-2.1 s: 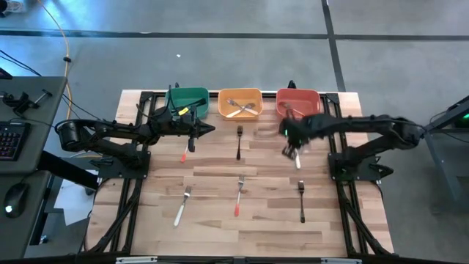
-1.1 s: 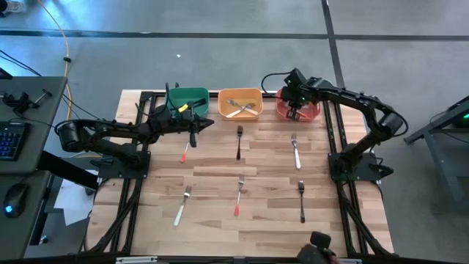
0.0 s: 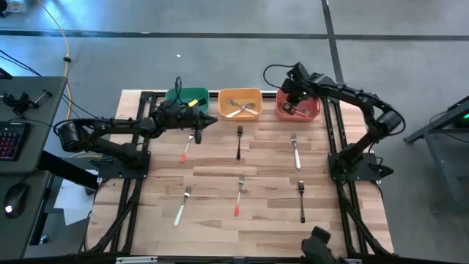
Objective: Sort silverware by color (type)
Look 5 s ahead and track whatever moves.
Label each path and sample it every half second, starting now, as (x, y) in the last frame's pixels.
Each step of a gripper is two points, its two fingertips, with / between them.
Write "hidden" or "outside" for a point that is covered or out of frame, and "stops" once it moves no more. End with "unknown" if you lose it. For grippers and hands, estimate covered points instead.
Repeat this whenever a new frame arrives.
red-handled fork: (187, 148) (187, 148) (187, 148) (187, 148) (186, 146) (213, 128) (226, 125) (230, 128) (237, 126) hidden (296, 108)
robot's left gripper: (218, 120)/(218, 120) (216, 129)/(216, 129) (206, 138)/(206, 138) (187, 137)/(190, 138) (188, 140)/(191, 142) (215, 126)/(215, 126) (230, 123)/(230, 123) (232, 126)/(232, 126) (231, 124)/(231, 127) (221, 130)/(221, 131) (220, 130)/(220, 130)
robot's right gripper: (288, 100)/(289, 98) (267, 105)/(267, 105) (257, 125)/(257, 125) (256, 129)/(256, 129) (255, 130)/(255, 130) (256, 130)/(256, 130) (238, 135)/(239, 129) (224, 131)/(224, 128) (228, 128)/(228, 128) (271, 111)/(271, 111) (300, 103)/(301, 103)

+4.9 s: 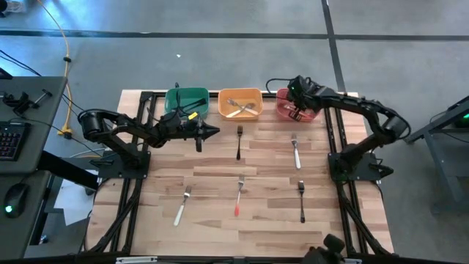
white-handled fork: (296, 151) (296, 151) (296, 151) (296, 151) (297, 151) (291, 146) (269, 121) (248, 105) (242, 107) stops
robot's right gripper: (299, 102)/(299, 102) (300, 106)/(300, 106) (292, 114)/(295, 112) (294, 145)/(298, 143) (294, 147)/(297, 146) (291, 147)/(291, 147) (267, 112)/(267, 112) (238, 99)/(238, 99) (237, 107)/(237, 106) (238, 101)/(239, 100) (247, 115)/(247, 115)

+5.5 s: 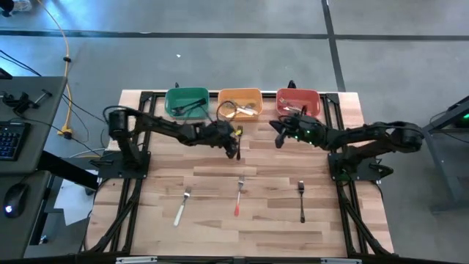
black fork: (239, 142) (234, 142) (229, 142) (219, 139) (187, 115) (187, 106) stops
robot's left gripper: (236, 140)/(238, 143) (238, 136)/(243, 141) (233, 138)/(235, 140) (224, 138)/(224, 138) (201, 109)/(201, 109) (195, 96)/(195, 96) (192, 101)/(192, 101) (190, 103)/(191, 104) (196, 110)/(196, 111) (195, 155)/(195, 156) (180, 195)/(185, 198)

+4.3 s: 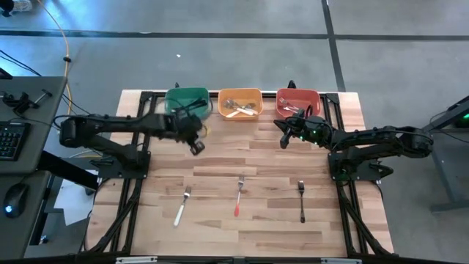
white-handled fork: (182, 206) (182, 206) (182, 206) (185, 197) (197, 164) (216, 120) (233, 105) (239, 107) stops
robot's left gripper: (198, 136)/(198, 136) (187, 184)/(190, 187) (181, 198)/(187, 202) (183, 200)/(183, 201) (199, 166)/(199, 166) (219, 113)/(219, 113) (245, 94)/(245, 95) (247, 102)/(247, 102) (243, 100)/(244, 101) (245, 109)/(245, 109) (229, 126)/(229, 126)
robot's right gripper: (274, 121)/(274, 121) (274, 121)/(274, 121) (274, 121)/(274, 121) (274, 121)/(274, 121) (274, 121)/(274, 121) (274, 121)/(274, 121) (274, 121)/(274, 121) (274, 121)/(274, 121) (274, 121)/(274, 121) (273, 122)/(273, 122) (266, 130)/(266, 130)

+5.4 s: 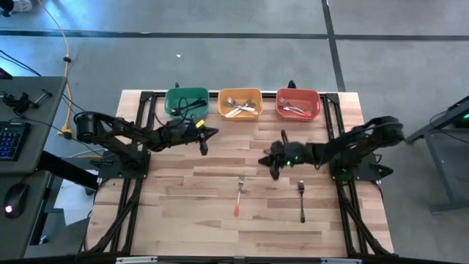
red-handled fork: (239, 196) (239, 196) (239, 197) (238, 199) (238, 199) (238, 199) (244, 180) (252, 151) hidden (273, 184) (272, 186)
robot's right gripper: (258, 162)/(258, 161) (242, 180)/(245, 174) (239, 182)/(240, 177) (242, 183)/(242, 180) (243, 184)/(244, 181) (243, 184)/(243, 183) (241, 168)/(241, 168) (276, 116)/(276, 116) (303, 95)/(303, 95) (290, 109)/(291, 109) (281, 165)/(282, 158)

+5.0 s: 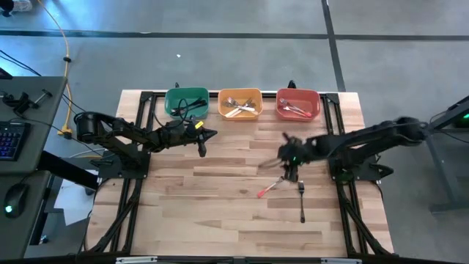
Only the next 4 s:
red-handled fork: (272, 186) (272, 186) (272, 177) (271, 165) hidden (297, 110) stops
robot's right gripper: (281, 165)/(282, 158) (275, 184)/(275, 178) (278, 183)/(278, 182) (287, 152)/(287, 152) (300, 106)/(300, 106) (297, 109)/(297, 109) (293, 115)/(296, 112) (298, 164)/(299, 164) (300, 192)/(305, 191)

